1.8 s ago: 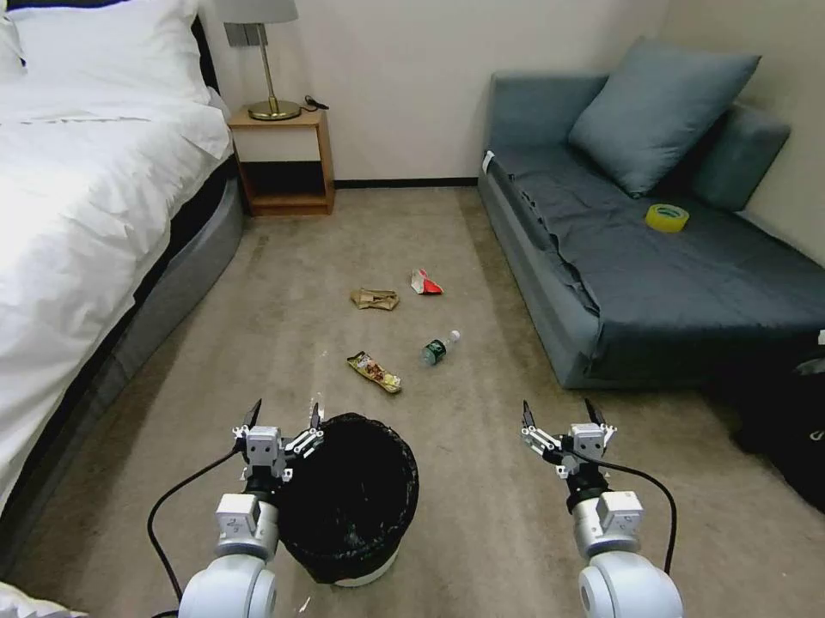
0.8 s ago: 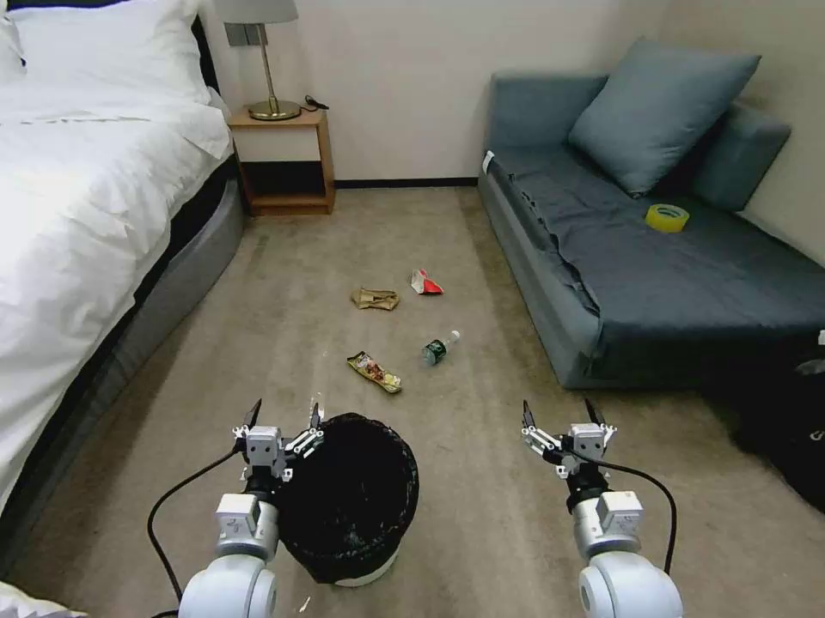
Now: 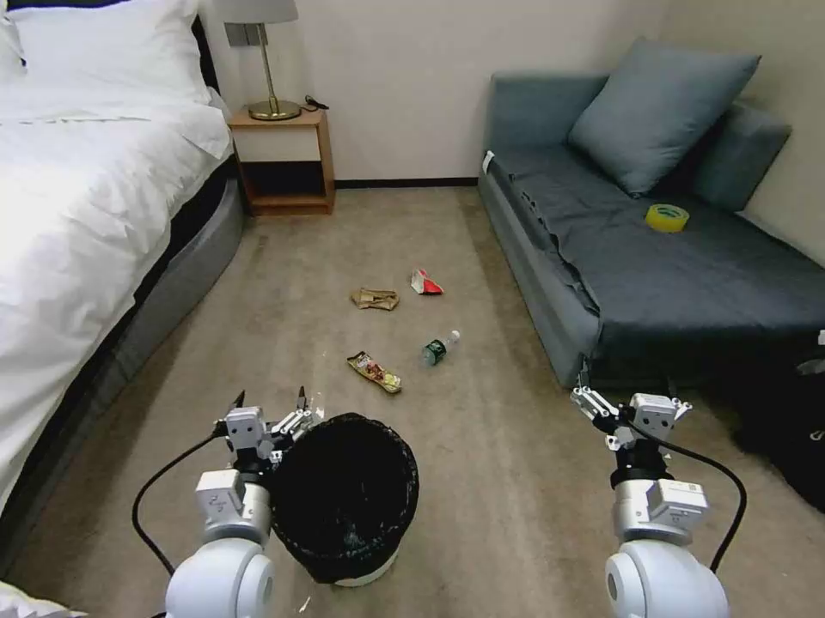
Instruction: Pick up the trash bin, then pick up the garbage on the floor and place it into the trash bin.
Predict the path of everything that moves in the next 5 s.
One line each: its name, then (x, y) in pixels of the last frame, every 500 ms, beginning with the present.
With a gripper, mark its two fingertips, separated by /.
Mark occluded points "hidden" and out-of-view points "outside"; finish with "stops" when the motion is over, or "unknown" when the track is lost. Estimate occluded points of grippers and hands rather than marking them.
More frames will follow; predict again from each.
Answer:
trash bin with black liner: (343, 500) (343, 500) (343, 500) (343, 500) (332, 493) (319, 484) (306, 475) (292, 467) (279, 458) (266, 449) (255, 440)
plastic bottle with green label: (438, 349) (438, 349) (438, 349) (438, 349) (438, 349) (438, 350) (438, 351) (438, 351) (438, 352) (438, 353) (442, 391)
yellow snack wrapper: (374, 372) (374, 372) (374, 372) (374, 372) (374, 373) (373, 374) (373, 375) (373, 375) (373, 376) (373, 377) (371, 420)
crumpled red and white carton: (425, 283) (425, 283) (425, 283) (425, 283) (425, 284) (425, 284) (425, 285) (425, 286) (425, 286) (425, 287) (429, 312)
crumpled brown paper bag: (375, 299) (375, 299) (375, 299) (375, 299) (375, 299) (375, 300) (374, 301) (374, 301) (374, 302) (374, 303) (372, 331)
robot's left gripper: (244, 400)/(304, 394) (234, 416)/(298, 406) (226, 442)/(289, 428) (240, 491)/(300, 472) (247, 509)/(302, 485) (262, 512)/(302, 492) (275, 507)/(289, 500) (263, 480)/(265, 479) (219, 458)/(221, 457) (193, 459)/(195, 459) (182, 455)/(184, 454)
robot's right gripper: (659, 372)/(586, 363) (657, 373)/(584, 364) (657, 374)/(585, 365) (657, 375)/(584, 366) (651, 373)/(579, 365) (645, 373)/(575, 365) (643, 373)/(574, 365) (651, 359)/(580, 351) (653, 358)/(582, 350) (628, 360)/(560, 358) (625, 361)/(557, 360)

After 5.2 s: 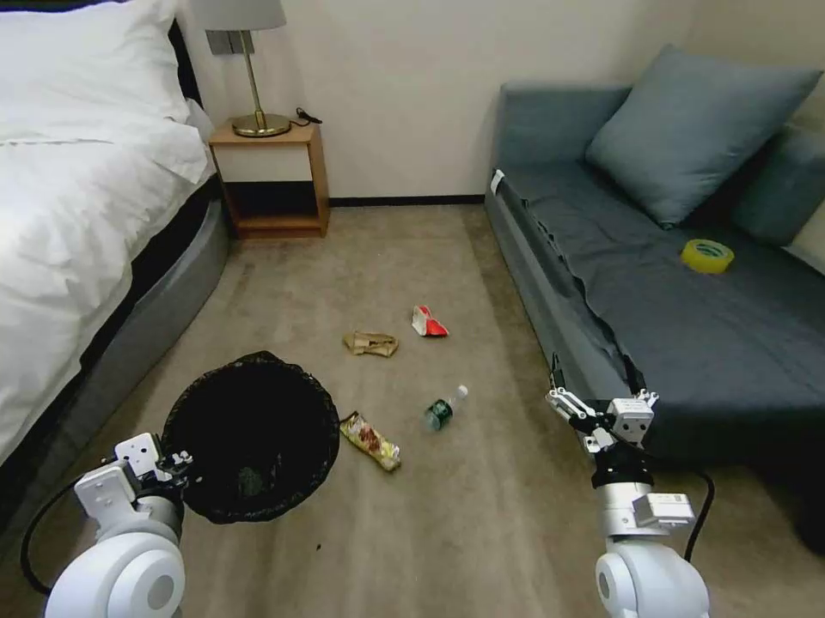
trash bin with black liner: (251, 436) (251, 435) (251, 437) (246, 443) (237, 447) (228, 447) (229, 447) (241, 446) (253, 448) (258, 448) (261, 447)
plastic bottle with green label: (443, 409) (446, 460) (445, 462) hidden hidden hidden (449, 460) (415, 414) (323, 375) (277, 427) (265, 436)
yellow snack wrapper: (370, 440) (363, 498) (363, 500) (363, 501) (363, 501) (363, 501) (363, 501) (363, 501) (363, 501) hidden hidden
crumpled red and white carton: (429, 323) (429, 353) stops
crumpled brown paper bag: (371, 344) (367, 379) (366, 380) (366, 381) (366, 381) (366, 381) (366, 381) (366, 381) hidden (366, 381) (366, 381)
robot's left gripper: (178, 451)/(180, 450) (179, 449)/(181, 448) (185, 445)/(186, 444) (176, 457)/(178, 456) (162, 462)/(164, 461) (155, 462)/(157, 461) (155, 462)/(157, 461) (166, 461)/(168, 460) (184, 463)/(186, 463) (191, 462)/(193, 461) (194, 462)/(196, 461)
robot's right gripper: (625, 361)/(557, 360) (619, 359)/(551, 359) (543, 396)/(491, 382) (472, 441)/(428, 427) (471, 452)/(429, 445) (466, 461)/(427, 454) (456, 464)/(439, 461) (451, 413)/(444, 411) (311, 380)/(300, 380) (283, 434)/(270, 437) (295, 427)/(252, 436)

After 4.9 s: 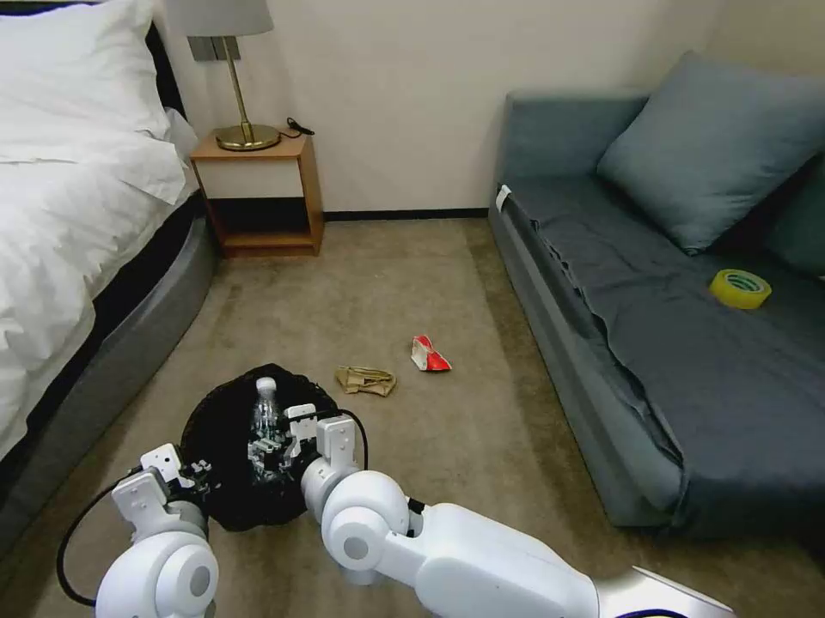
trash bin with black liner: (262, 447) (256, 447) (250, 448) (249, 448) (242, 451) (235, 454) (233, 454) (234, 453) (237, 452) (235, 449) (249, 449)
plastic bottle with green label: (266, 431) (261, 457) (256, 483) (256, 483) (250, 486) (245, 488) (244, 487) (244, 487) (246, 485) (245, 483) (258, 483)
yellow snack wrapper: hidden hidden (363, 501) (363, 501) (363, 501) (363, 501) (363, 502) (360, 503) (361, 491) (393, 424) (291, 360)
robot's left gripper: (194, 462)/(196, 461) (184, 462)/(186, 461) (180, 463)/(182, 462) (179, 465)/(181, 464) (170, 469)/(172, 468) (163, 472)/(165, 471) (161, 472)/(163, 471) (161, 471)/(163, 470) (166, 470)/(168, 469) (165, 468)/(166, 467) (180, 466)/(181, 465)
robot's right gripper: (292, 429)/(253, 437) (351, 350)/(296, 363) (420, 378)/(382, 413) (402, 466)/(372, 510) (386, 479)/(359, 522) (390, 484)/(365, 526) (393, 499)/(369, 539) (388, 507)/(378, 524) (384, 505)/(384, 505) (413, 439)/(413, 439) (322, 397)/(321, 397)

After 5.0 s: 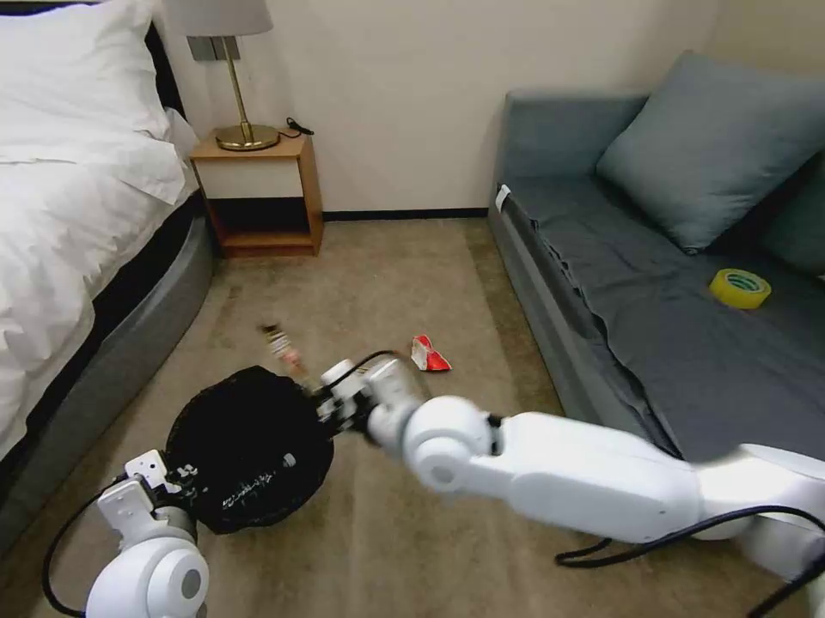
trash bin with black liner: (249, 449) (254, 447) (252, 442) (252, 437) (255, 434) (256, 431) (254, 429) (250, 428) (246, 429) (241, 433) (236, 437)
plastic bottle with green label: (258, 483) (262, 479) (261, 475) (263, 470) (265, 467) (265, 465) (263, 463) (260, 462) (257, 463) (251, 467) (246, 471)
yellow snack wrapper: (291, 360) (236, 422) (242, 437) (250, 449) (252, 446) (252, 444) (251, 441) (247, 440) (243, 442) (238, 446) (233, 450)
crumpled red and white carton: (429, 355) (429, 355) (429, 355) (429, 355) (430, 357) (430, 359) (431, 379) (432, 409) (433, 430) (434, 439) (435, 448)
crumpled brown paper bag: hidden (366, 381) (366, 381) (366, 381) (366, 383) (366, 385) (364, 408) (360, 443) (358, 468) (356, 479) (355, 490)
robot's left gripper: (180, 466)/(181, 465) (185, 463)/(187, 462) (182, 463)/(184, 462) (181, 456)/(183, 455) (182, 452)/(184, 451) (186, 449)/(188, 448) (185, 447)/(186, 446) (182, 446)/(184, 445) (176, 446)/(178, 445) (173, 449)/(174, 449) (166, 456)/(168, 455)
robot's right gripper: (322, 397)/(321, 397) (267, 452)/(264, 454) (287, 423)/(257, 451) (445, 241)/(389, 266) (634, 292)/(557, 294) (600, 341)/(528, 341) (583, 342)/(514, 344) (577, 341)/(509, 344) (565, 339)/(499, 344) (521, 335)/(461, 346) (453, 399)/(408, 413)

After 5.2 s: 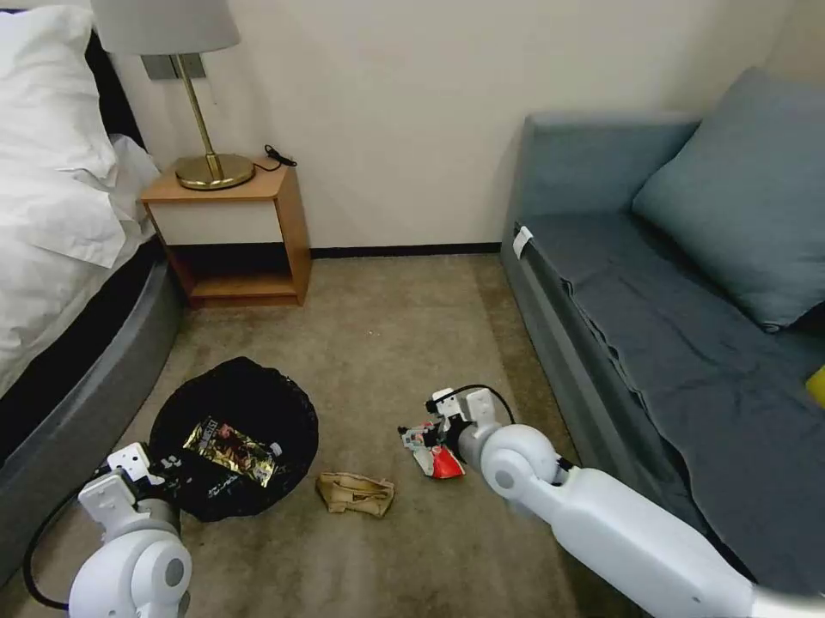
crumpled red and white carton: (436, 452) hidden hidden hidden hidden (432, 449) (430, 448) (403, 406) (317, 361) (244, 406) (250, 451)
robot's right gripper: (445, 416)/(402, 432) (442, 445)/(404, 465) (432, 438)/(397, 460) (440, 429)/(405, 450) (443, 434)/(408, 455) (437, 441)/(416, 454) (428, 451)/(425, 452) (430, 408)/(430, 408) (295, 350)/(294, 351) (259, 402)/(254, 405) (271, 386)/(236, 410)

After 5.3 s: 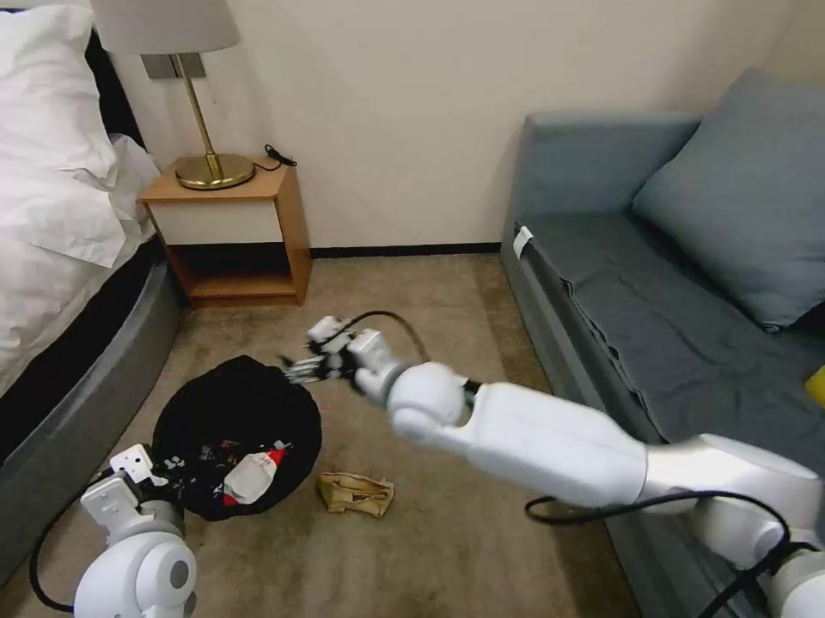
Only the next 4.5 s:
crumpled brown paper bag: (355, 494) (355, 494) (355, 494) (355, 494) (355, 494) (353, 493) (370, 463) (347, 446) (297, 438) (248, 429)
robot's left gripper: (168, 457)/(170, 456) (161, 459)/(162, 458) (157, 462)/(159, 461) (153, 462)/(155, 461) (153, 463)/(155, 462) (155, 462)/(157, 461) (158, 460)/(160, 459) (159, 460)/(161, 459) (173, 458)/(175, 457) (176, 455)/(178, 454)
robot's right gripper: (322, 323)/(280, 359) (397, 384)/(374, 425) (370, 442)/(349, 485) (380, 464)/(360, 506) (382, 467)/(366, 501) (374, 483)/(368, 496) (374, 486)/(374, 486) (405, 376)/(404, 376) (276, 391)/(276, 391) (261, 428)/(255, 434)

